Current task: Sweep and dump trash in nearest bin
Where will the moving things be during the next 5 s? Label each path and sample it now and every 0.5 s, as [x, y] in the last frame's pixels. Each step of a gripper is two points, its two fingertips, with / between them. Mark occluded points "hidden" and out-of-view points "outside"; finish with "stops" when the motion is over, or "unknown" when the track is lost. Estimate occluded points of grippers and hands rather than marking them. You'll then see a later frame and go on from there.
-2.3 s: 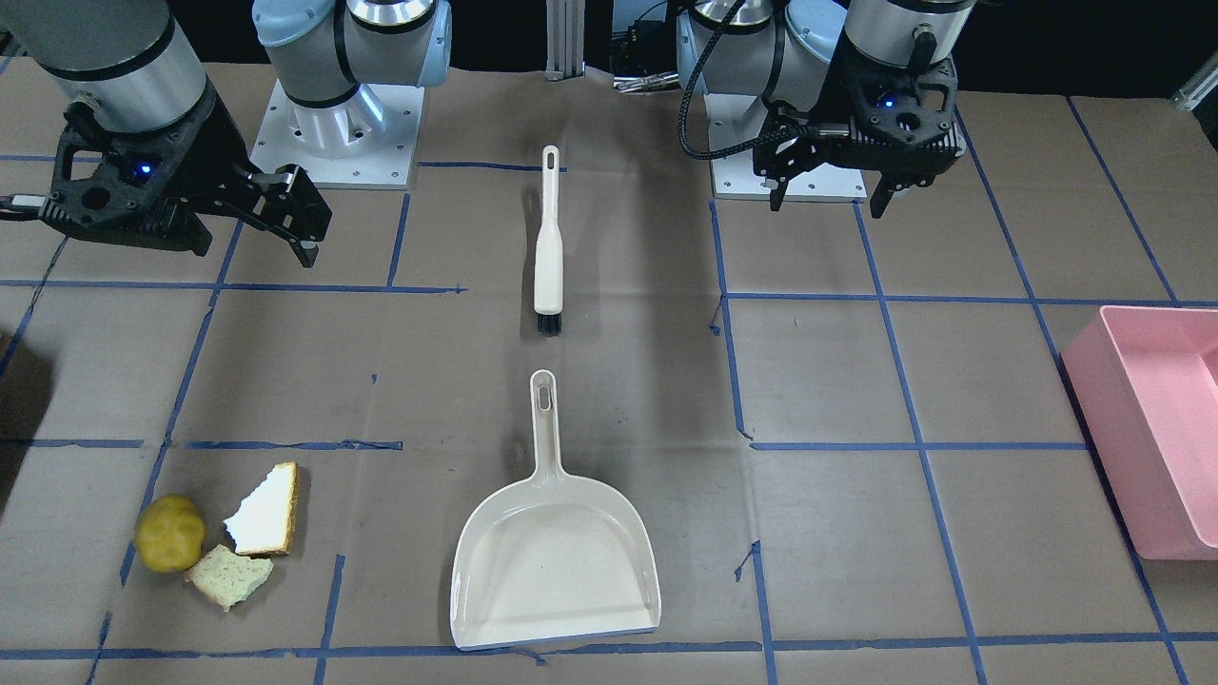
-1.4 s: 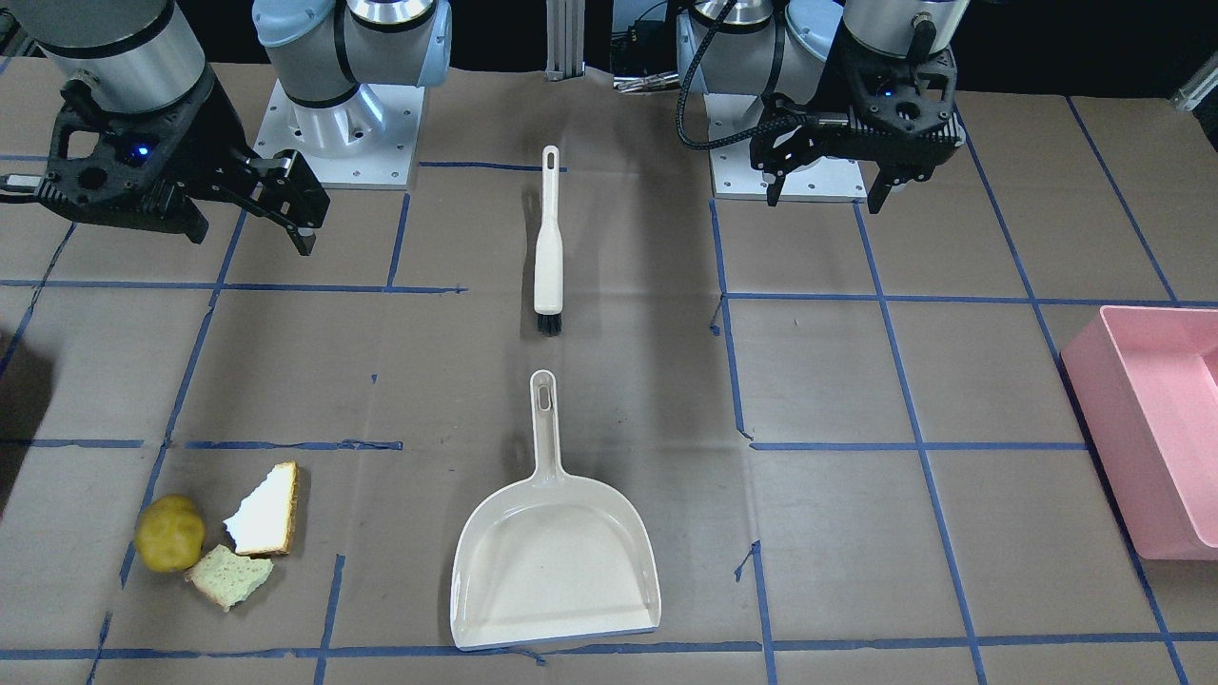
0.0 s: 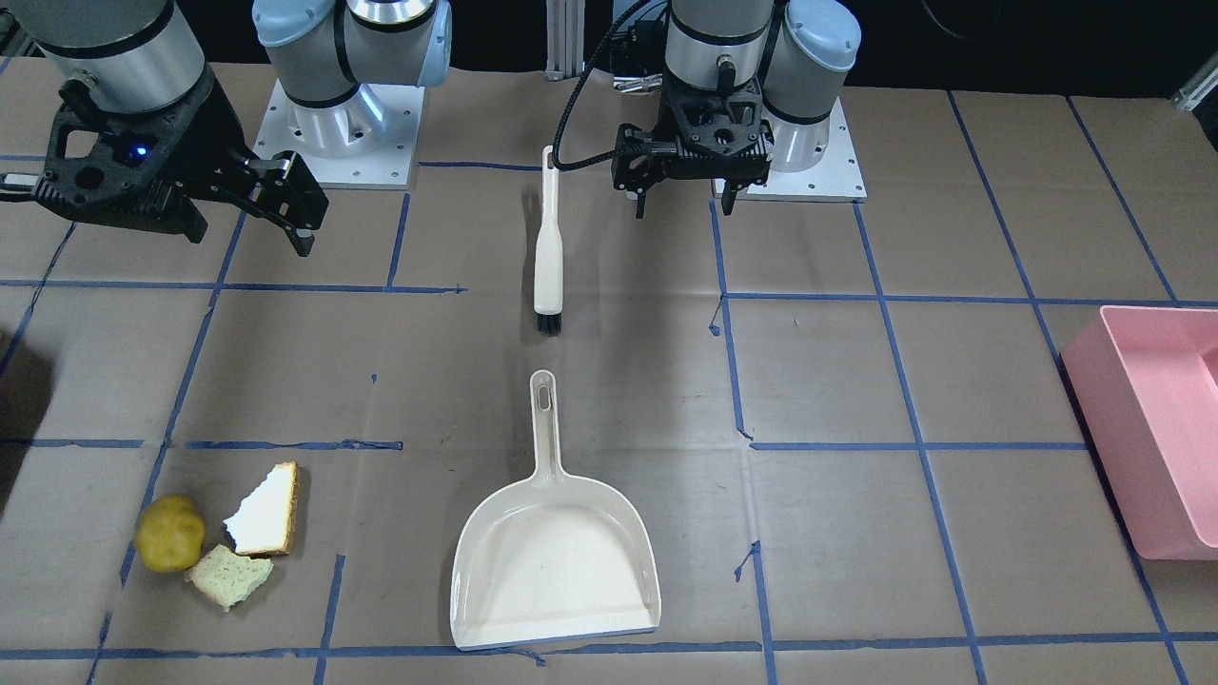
robot's left gripper: [722, 211]/[643, 215] [672, 215]/[598, 218] [616, 200]/[547, 196] [603, 201]/[537, 197] [580, 204]/[518, 198] [589, 203]/[529, 203] [581, 196]/[522, 196] [583, 198]/[526, 199] [576, 196]/[523, 196] [557, 194]/[524, 192] [547, 191]/[530, 189]

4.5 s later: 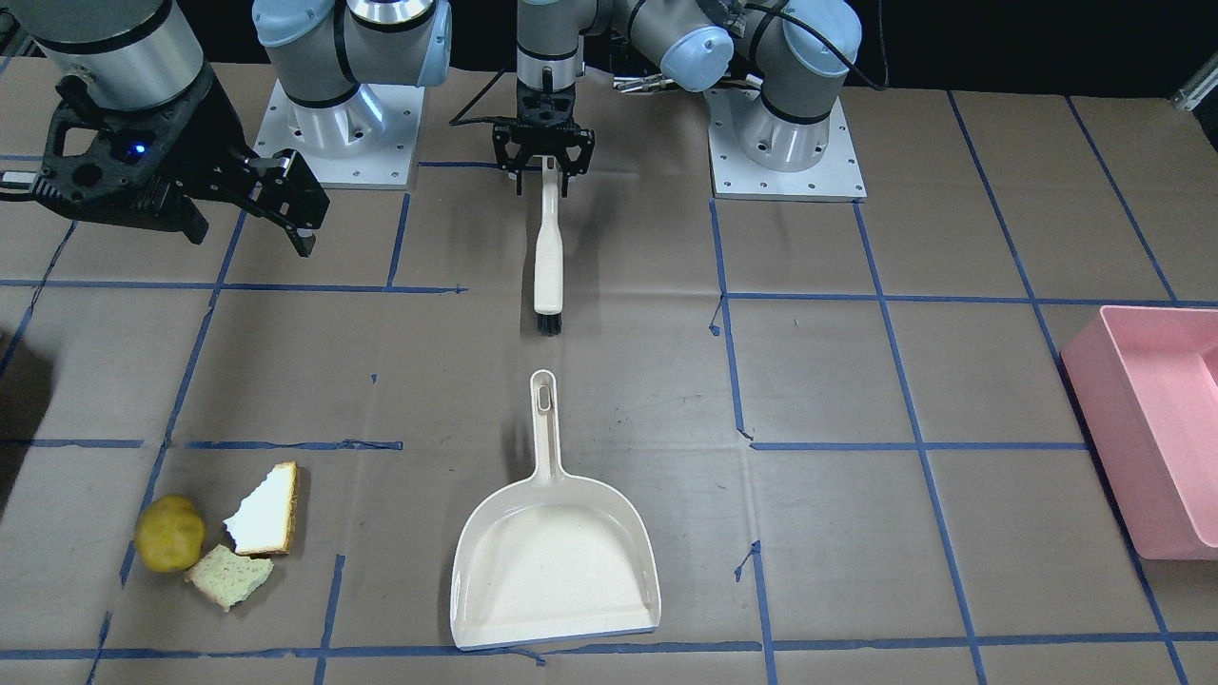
white hand brush with black bristles: [548, 244] [549, 245] [549, 246] [550, 247] [629, 278] [707, 309] [769, 330] [783, 327] [797, 323] stops
robot's left gripper: [557, 194]/[524, 192] [547, 191]/[530, 189] [547, 183]/[530, 181] [562, 190]/[543, 188] [599, 211]/[578, 212] [675, 226]/[652, 229] [772, 234]/[747, 237] [817, 229]/[792, 231] [813, 223]/[787, 221] stops
robot's right gripper: [306, 248]/[208, 236] [306, 248]/[208, 236] [306, 248]/[208, 236] [306, 249]/[208, 237] [306, 248]/[208, 237] [306, 249]/[208, 237] [303, 258]/[203, 246] [344, 330]/[241, 320] [490, 417]/[396, 410] [559, 430]/[473, 430] [578, 412]/[498, 413]

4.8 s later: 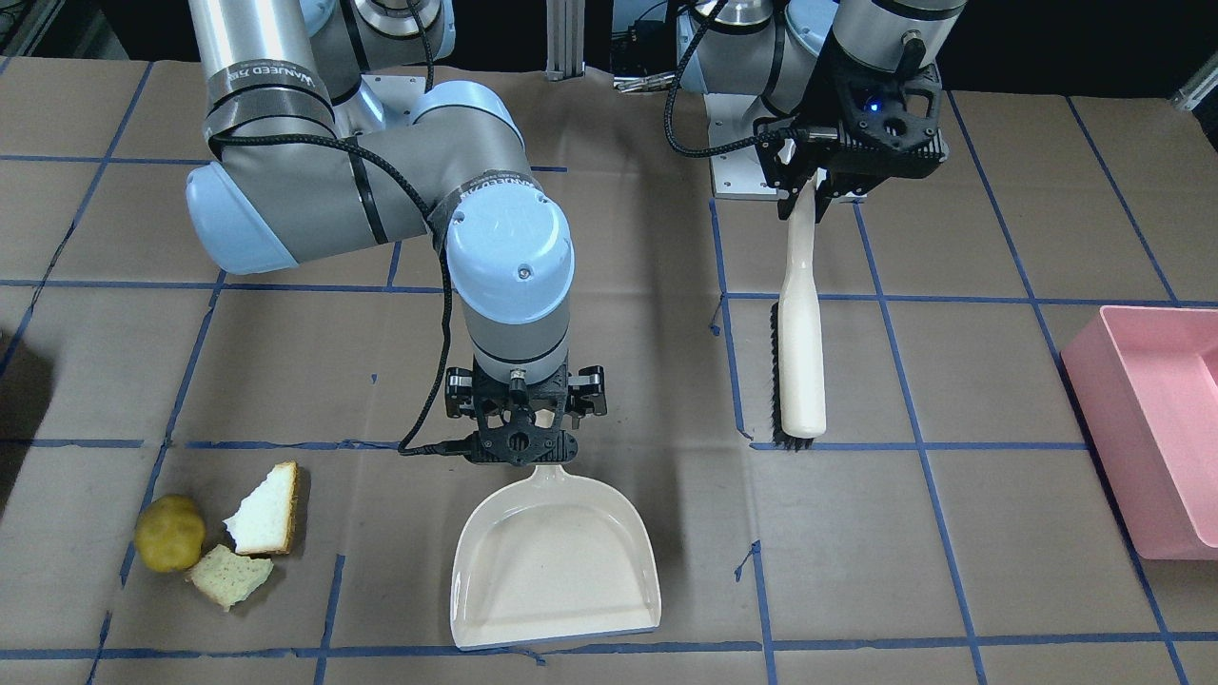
white hand brush with black bristles: [801, 320] [793, 318] [786, 316] [785, 316] [785, 316] [782, 316] [776, 315] [771, 314] [761, 313] [744, 312] [727, 314]
white dustpan: [554, 537] [554, 537] [554, 537] [554, 537] [554, 537] [551, 537] [543, 538] [534, 540] [492, 536] [375, 520] [217, 493]
robot's left gripper: [809, 218]/[784, 216] [802, 216]/[776, 213] [799, 215]/[773, 213] [798, 215]/[772, 213] [798, 215]/[772, 212] [797, 215]/[772, 212] [797, 215]/[771, 212] [796, 216]/[770, 213] [778, 210]/[752, 206] [768, 212]/[743, 208] [753, 214]/[728, 209]
robot's right gripper: [570, 419]/[487, 420] [577, 413]/[500, 415] [576, 426]/[502, 428] [578, 428]/[506, 430] [580, 438]/[510, 440] [575, 441]/[515, 443] [568, 445]/[518, 447] [552, 448]/[526, 449] [531, 433]/[502, 433] [428, 410]/[396, 408] [260, 378]/[224, 378]

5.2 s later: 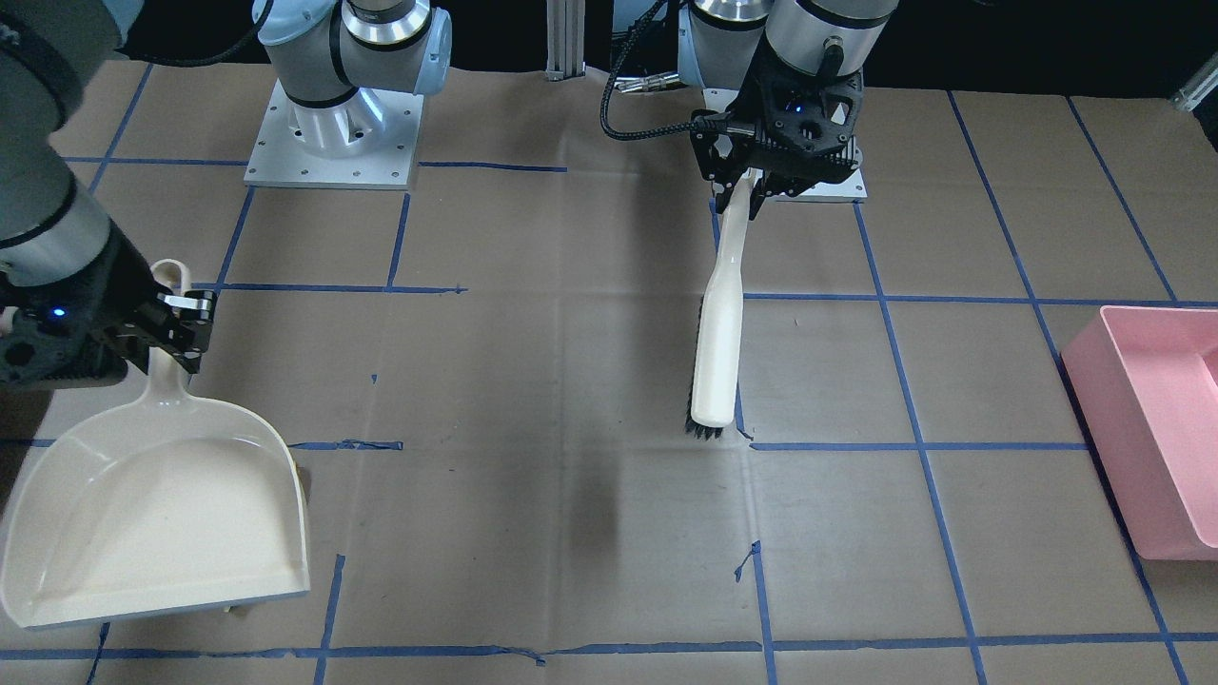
white hand brush with black bristles: [721, 314] [676, 320] [623, 332] [506, 406] [388, 480] [312, 526] [312, 522] [312, 519] [305, 514] [293, 508] [259, 497]
white dustpan: [158, 483] [105, 459] [56, 439] [40, 456] [25, 473] [19, 488] [28, 500] [38, 513] [48, 518] [58, 518] [61, 518]
robot's left gripper: [746, 214]/[721, 209] [701, 215]/[677, 209] [588, 271]/[564, 264] [468, 357]/[443, 350] [400, 407]/[375, 402] [370, 425]/[346, 420] [363, 435]/[342, 431] [359, 424]/[339, 420] [355, 407]/[335, 405] [335, 406]/[315, 405] [300, 400]/[279, 399]
robot's right gripper: [202, 365]/[166, 367] [44, 332]/[6, 343] outside outside outside outside outside outside outside outside outside

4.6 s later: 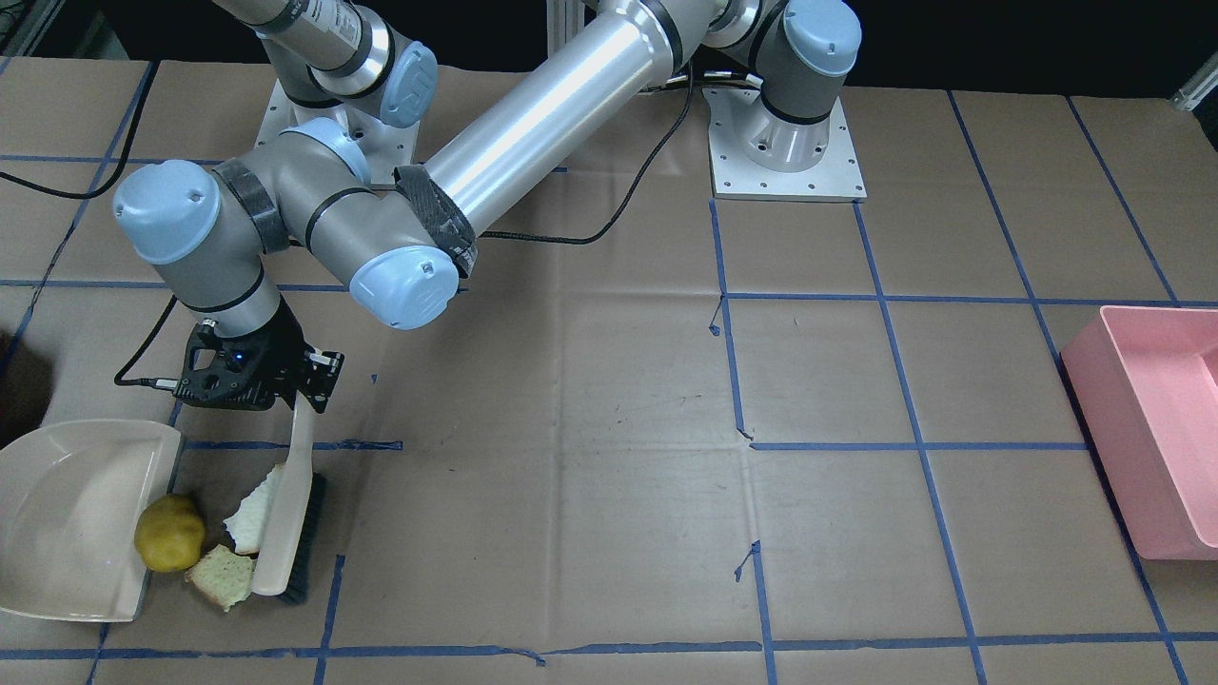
white hand brush with black bristles: [289, 506] [247, 493] [204, 480] [164, 465] [130, 447] [96, 429] [115, 436] [179, 463] [225, 481] [236, 480] [183, 471]
yellow potato: [169, 533] [143, 537] [116, 541] [94, 544] [84, 544] [73, 544] [71, 546] [75, 550] [80, 553] [84, 556] [68, 563]
white bread slice with brown crust: [257, 510] hidden hidden hidden hidden [143, 479] [146, 480] [152, 482] [157, 484] [160, 487] [129, 485]
small pale bread piece: [225, 577] [197, 579] [170, 582] [151, 579] [155, 560] [158, 541] [161, 533] [163, 534] [166, 536] [171, 538] [138, 529]
robot's left gripper: [325, 407]/[304, 406] [286, 397]/[265, 396] [234, 385]/[212, 384] [165, 350]/[140, 347] [117, 318]/[90, 314] [115, 314]/[87, 311] [173, 331]/[146, 329] [232, 364]/[208, 364] [253, 387]/[230, 389] [256, 382]/[234, 384] [207, 366]/[183, 367]

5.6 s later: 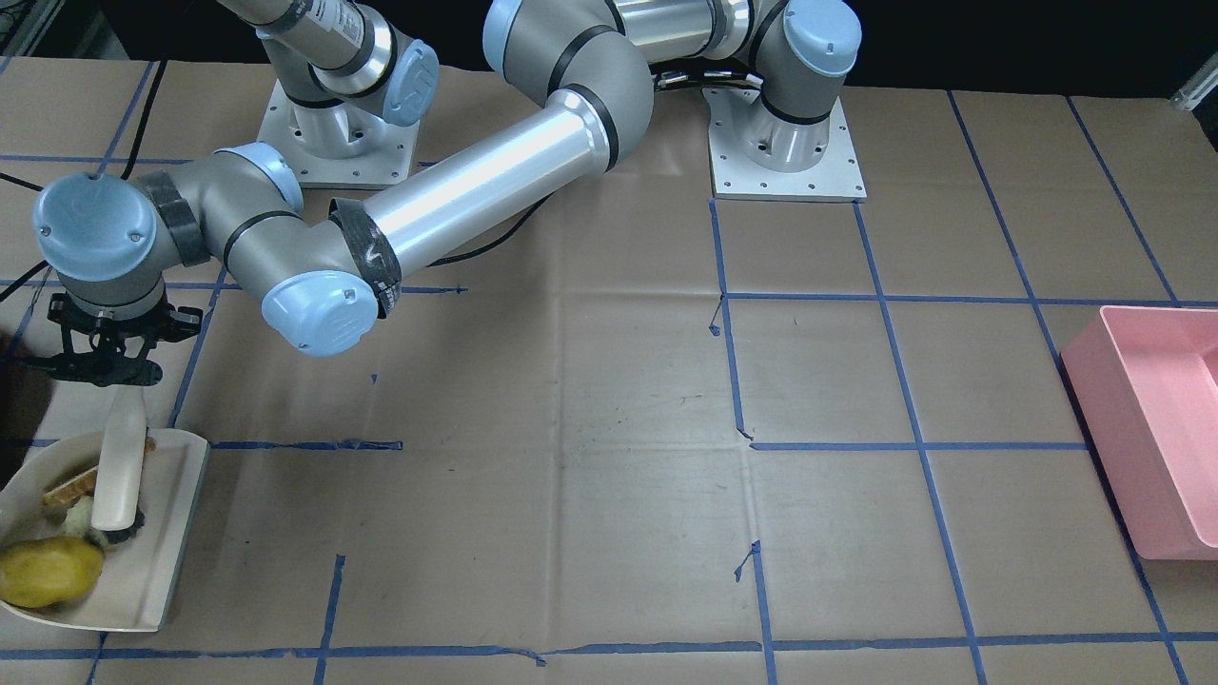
white hand brush with black bristles: [120, 460] [183, 467] [262, 440] [352, 393] [441, 346] [492, 312] [521, 284] [542, 264] [555, 255] [564, 252] [567, 253]
white dustpan: [80, 527] [83, 528] [88, 527] [94, 523] [100, 519] [93, 496] [77, 461] [55, 412] [24, 346] hidden hidden
yellow potato: [49, 571] [58, 574] [64, 572] [68, 568] [73, 565] [59, 541] [34, 505] [16, 437] [7, 329] hidden hidden
white bread slice with brown crust: [91, 481] [108, 484] [120, 482] [129, 477] [138, 472] [127, 446] [105, 409] [93, 388] hidden hidden hidden
small pale bread piece: [99, 518] [113, 527] [122, 529] [129, 527] [136, 524] [125, 500] [103, 464] [91, 443] hidden hidden hidden
robot's left gripper: [152, 341]/[126, 339] [213, 369]/[188, 368] [270, 359]/[245, 360] [341, 324]/[313, 326] [446, 238]/[421, 241] [514, 207]/[493, 209] [551, 204]/[532, 204] [556, 185]/[539, 184] [563, 182]/[546, 181] stops

